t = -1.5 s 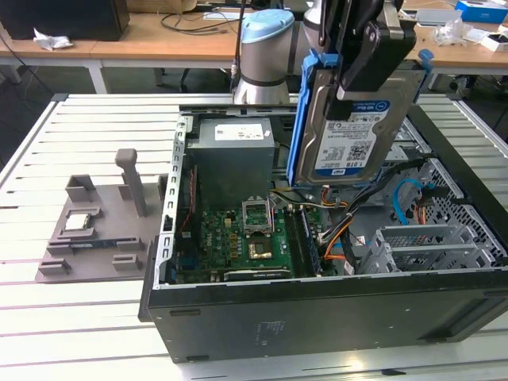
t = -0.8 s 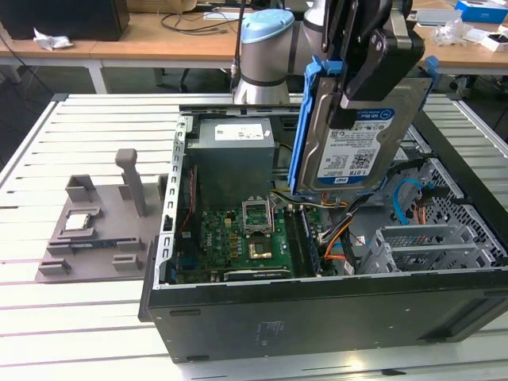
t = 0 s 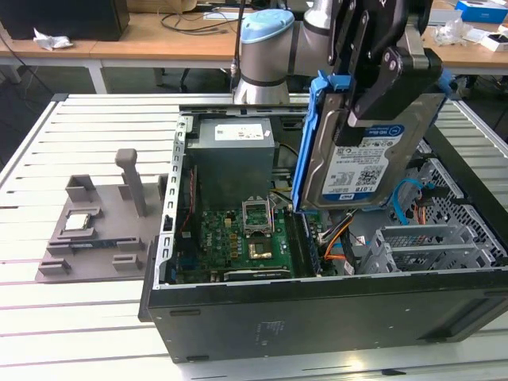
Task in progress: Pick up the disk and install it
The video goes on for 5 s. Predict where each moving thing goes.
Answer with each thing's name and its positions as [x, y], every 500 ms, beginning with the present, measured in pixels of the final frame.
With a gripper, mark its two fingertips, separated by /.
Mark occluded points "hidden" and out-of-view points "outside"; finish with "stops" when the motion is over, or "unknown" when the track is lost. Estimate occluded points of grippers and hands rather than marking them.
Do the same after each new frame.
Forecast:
hard drive in blue caddy: [367, 146] [371, 156] [376, 165] [381, 174] [385, 184] [390, 193] [395, 202] [400, 206] [407, 200] [413, 195] [419, 190]
gripper: [343, 125]/[352, 143] [346, 132]/[355, 152] [350, 141]/[359, 162] [354, 152]/[364, 174] [358, 161]/[369, 185] [362, 170]/[373, 195] [365, 180]/[377, 206] [368, 187]/[381, 215] [385, 203]/[399, 232] [393, 186]/[407, 213] [400, 175]/[414, 200]

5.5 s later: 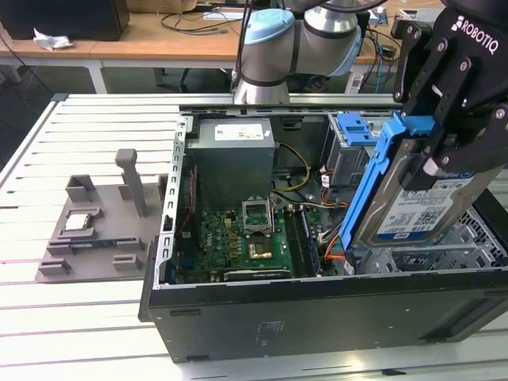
hard drive in blue caddy: [425, 184] [436, 183] [447, 183] [457, 182] [463, 182] [463, 183] [463, 184] [461, 186] [459, 189] [457, 192] [452, 199]
gripper: [405, 162]/[419, 185] [412, 153]/[425, 175] [418, 154]/[432, 175] [449, 157]/[464, 177] [456, 157]/[471, 177] [456, 157]/[471, 177] [455, 158]/[471, 178] [453, 161]/[468, 181] [452, 161]/[466, 180] [449, 167]/[463, 186] [445, 173]/[458, 192]

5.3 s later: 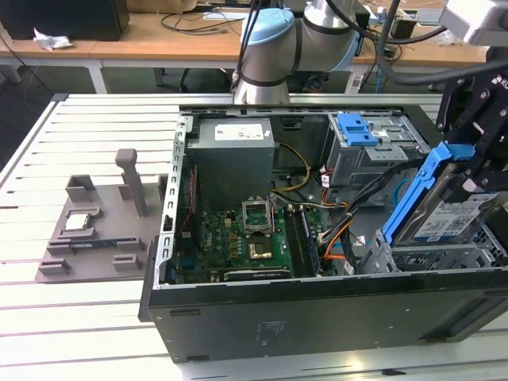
hard drive in blue caddy: [448, 203] [445, 208] [442, 213] [439, 217] [436, 222] [423, 241] [411, 260] stops
gripper: [442, 177]/[455, 196] [438, 184]/[450, 203] [433, 191]/[445, 210] [428, 198]/[439, 217] [427, 199]/[438, 218] [427, 199]/[438, 218] [426, 197]/[440, 221] [426, 197]/[440, 220] [429, 204]/[435, 214] [432, 209]/[432, 209] [432, 209]/[432, 209]

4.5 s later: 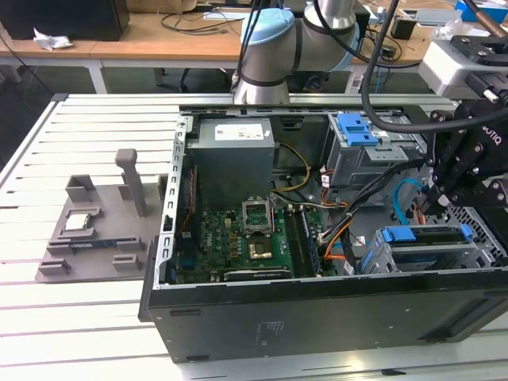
gripper: [432, 209]/[432, 209] [432, 209]/[432, 209] [434, 209]/[434, 209] [440, 209]/[440, 209] [450, 208]/[450, 209] [458, 208]/[458, 208] [464, 207]/[464, 208] [471, 207]/[471, 207] [481, 207]/[481, 207] [486, 206]/[486, 207] [488, 206]/[489, 207]

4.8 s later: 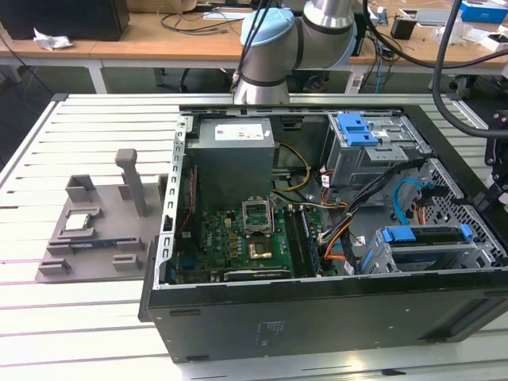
gripper: [488, 207]/[488, 207] [489, 206]/[490, 207] [491, 206]/[491, 207] [492, 206]/[493, 207] [494, 206]/[494, 207] [495, 206]/[495, 207] [495, 206]/[495, 206] [494, 203]/[494, 203] [492, 198]/[492, 199] [491, 194]/[491, 195] [490, 191]/[490, 191]

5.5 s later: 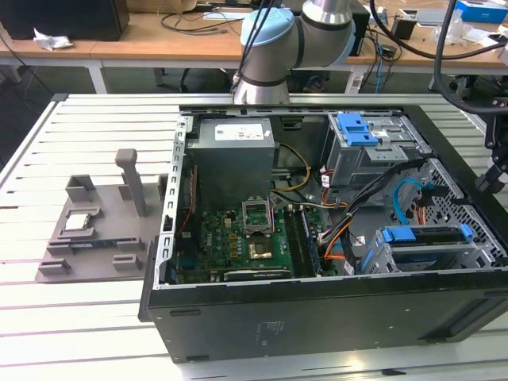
gripper: [488, 188]/[488, 188] [480, 186]/[480, 187] [470, 186]/[470, 186] [456, 186]/[456, 186] [449, 183]/[449, 184] [446, 180]/[451, 187] [444, 177]/[454, 192] [437, 180]/[447, 194] [435, 182]/[445, 196] [437, 186]/[442, 193] [439, 187]/[441, 191]

